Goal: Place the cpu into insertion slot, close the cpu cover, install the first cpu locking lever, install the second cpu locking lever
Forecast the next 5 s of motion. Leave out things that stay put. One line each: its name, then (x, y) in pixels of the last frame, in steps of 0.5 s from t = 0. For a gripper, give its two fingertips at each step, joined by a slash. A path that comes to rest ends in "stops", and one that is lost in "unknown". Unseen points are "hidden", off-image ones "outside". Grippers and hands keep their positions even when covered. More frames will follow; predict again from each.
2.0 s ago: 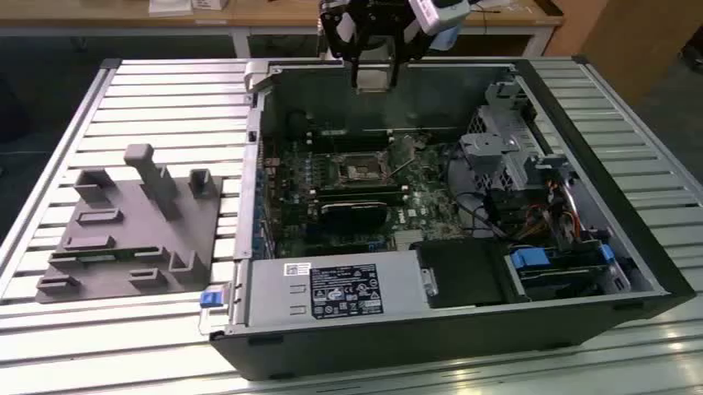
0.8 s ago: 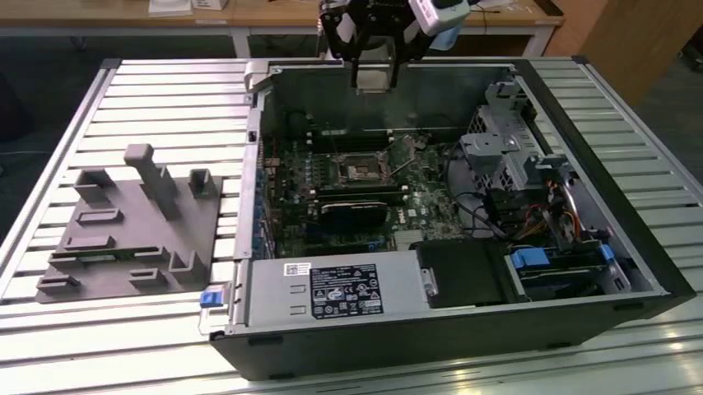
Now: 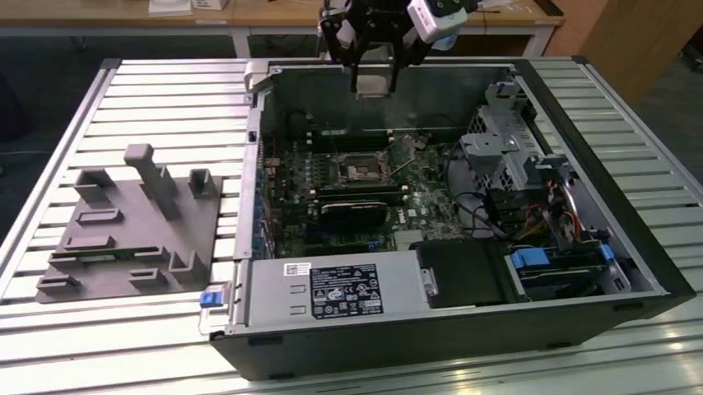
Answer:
square silver CPU: (372, 86) (372, 90) (371, 94) (371, 98) (371, 102) (370, 106) (369, 110) (369, 113) (369, 117) (368, 122) (368, 126)
gripper: (388, 100)/(357, 101) (388, 103)/(357, 104) (387, 107)/(356, 108) (386, 112)/(356, 112) (386, 115)/(356, 116) (385, 119)/(356, 119) (385, 122)/(355, 122) (384, 125)/(355, 125) (383, 129)/(355, 130) (383, 132)/(354, 133) (382, 136)/(354, 136)

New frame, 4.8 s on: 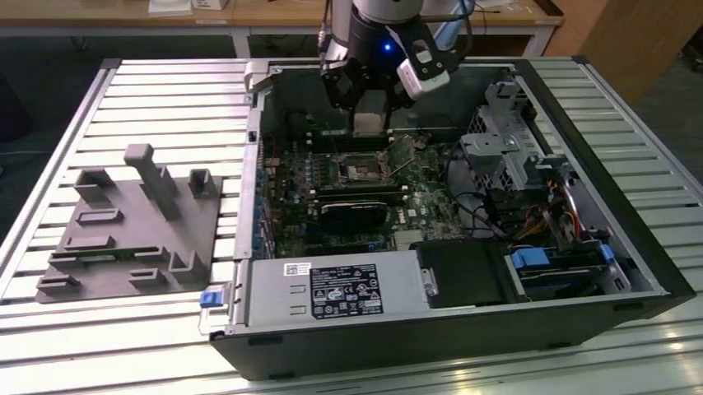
square silver CPU: (368, 124) (368, 128) (368, 132) (368, 136) (368, 139) (368, 141) stops
gripper: (382, 134)/(354, 135) (382, 138)/(354, 138) (382, 141)/(354, 142) (381, 145)/(354, 146) (381, 147)/(354, 148) (381, 149)/(355, 150) (382, 151)/(356, 152) stops

